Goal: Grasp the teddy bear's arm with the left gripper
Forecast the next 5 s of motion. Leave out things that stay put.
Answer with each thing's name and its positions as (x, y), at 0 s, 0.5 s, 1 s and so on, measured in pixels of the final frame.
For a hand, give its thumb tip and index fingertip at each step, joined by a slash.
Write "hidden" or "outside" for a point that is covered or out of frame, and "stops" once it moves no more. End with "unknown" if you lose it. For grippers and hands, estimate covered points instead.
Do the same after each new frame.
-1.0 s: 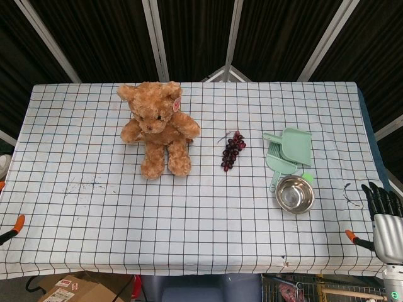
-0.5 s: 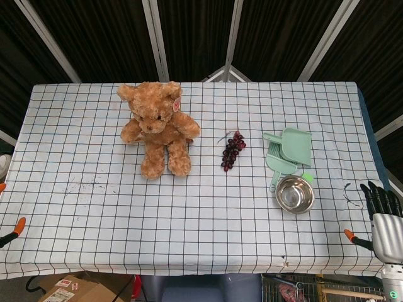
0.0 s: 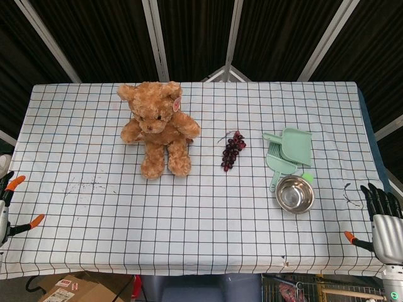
left hand: (43, 215)/(25, 177) (76, 182)/(61, 147) (103, 154)/(92, 126) (119, 141)/(112, 122) (131, 138)/(124, 122) (134, 137)/(125, 123) (130, 134)/(122, 124) (130, 134)/(122, 125) (133, 133)/(125, 124) (137, 134)/(129, 124) (139, 135)/(131, 126)

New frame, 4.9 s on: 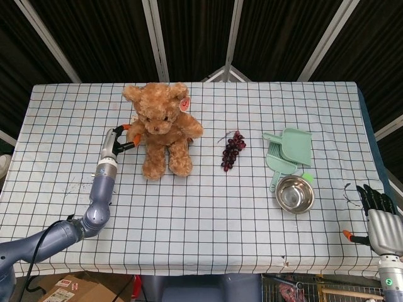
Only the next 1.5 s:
left hand: (139, 135)/(131, 126) (139, 135)/(130, 126) (139, 139)/(125, 117) (70, 168)/(50, 143)

